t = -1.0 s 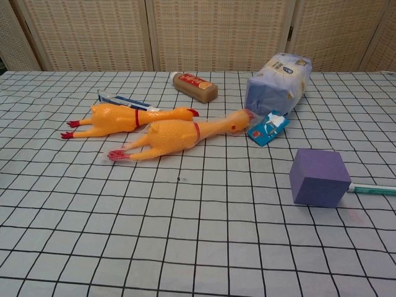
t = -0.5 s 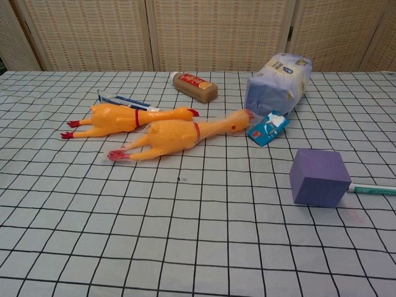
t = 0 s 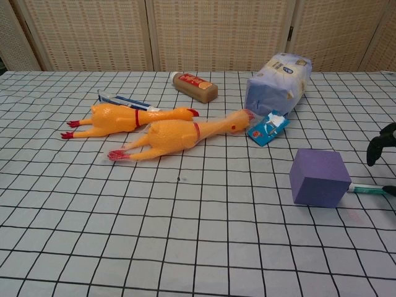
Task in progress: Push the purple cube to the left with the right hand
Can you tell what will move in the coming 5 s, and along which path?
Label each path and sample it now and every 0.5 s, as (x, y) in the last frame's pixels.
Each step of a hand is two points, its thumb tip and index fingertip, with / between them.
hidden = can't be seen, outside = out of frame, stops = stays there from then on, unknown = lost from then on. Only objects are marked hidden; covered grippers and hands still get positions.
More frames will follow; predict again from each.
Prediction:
purple cube: (319, 178) (319, 178) (319, 178) (319, 178) (319, 178) (319, 178) (303, 177) (260, 179) (213, 185) (168, 194) (136, 200)
green and white marker with black cap: (392, 191) (392, 191) (394, 193) (395, 197) (395, 197) (392, 186) (370, 178) (326, 176) (278, 178) (234, 182) (203, 183)
right robot hand: (383, 188)/(370, 165) (370, 196)/(362, 179) (368, 197)/(365, 186) (375, 201)/(371, 190) (380, 200)/(376, 189) (374, 189)/(369, 178) (343, 182)/(338, 171) (295, 181)/(291, 171) (249, 185)/(245, 175) (207, 191)/(203, 180) (177, 193)/(173, 182)

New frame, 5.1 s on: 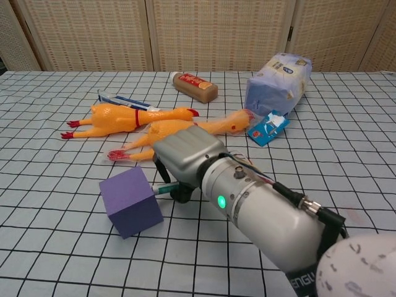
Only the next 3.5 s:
purple cube: (131, 202) (95, 213) (63, 225) (46, 232) stops
green and white marker with black cap: (198, 183) (163, 191) (134, 198) (137, 191) (232, 179) (309, 193) (310, 215) (310, 214)
right robot hand: (171, 193)/(168, 183) (139, 202)/(136, 192) (109, 209)/(106, 199) (110, 202)/(108, 191) (204, 187)/(201, 177) (294, 186)/(280, 157) (314, 189)/(285, 133) outside

